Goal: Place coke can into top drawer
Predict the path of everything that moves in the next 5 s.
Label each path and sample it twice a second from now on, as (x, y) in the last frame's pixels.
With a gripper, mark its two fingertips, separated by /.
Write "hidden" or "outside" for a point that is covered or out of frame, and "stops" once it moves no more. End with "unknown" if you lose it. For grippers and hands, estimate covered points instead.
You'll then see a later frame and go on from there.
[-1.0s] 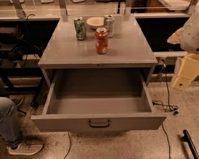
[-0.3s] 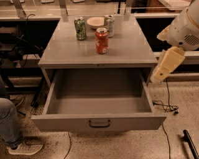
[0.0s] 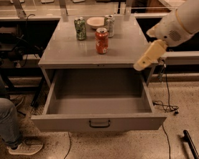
red coke can: (102, 41) (102, 41) (102, 41) (102, 41) (102, 41) (102, 41) (101, 41) (101, 41) (107, 40) (117, 41) (120, 47)
robot gripper: (136, 68)/(147, 33) (122, 57)/(138, 29) (116, 58)/(134, 33) (108, 57)/(127, 35) (103, 53)/(123, 34) (99, 49)/(117, 34) (97, 46)/(111, 34) (94, 42)/(105, 34) (100, 41)/(110, 33) (109, 42)/(119, 33) (112, 49)/(121, 39)

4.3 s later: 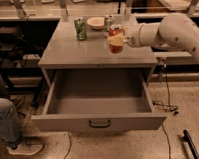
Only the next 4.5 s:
red coke can: (116, 39) (119, 45) (122, 51) (123, 59) (114, 77) (107, 86) (101, 91) (97, 92) (92, 94) (88, 92)
robot gripper: (109, 40)/(118, 31) (111, 46)/(120, 37) (114, 53)/(122, 43) (115, 61)/(123, 50) (107, 79)/(114, 69) (99, 89)/(107, 79) (94, 93)/(101, 84) (89, 95)/(96, 86) (85, 97)/(91, 88) (82, 101)/(95, 82)

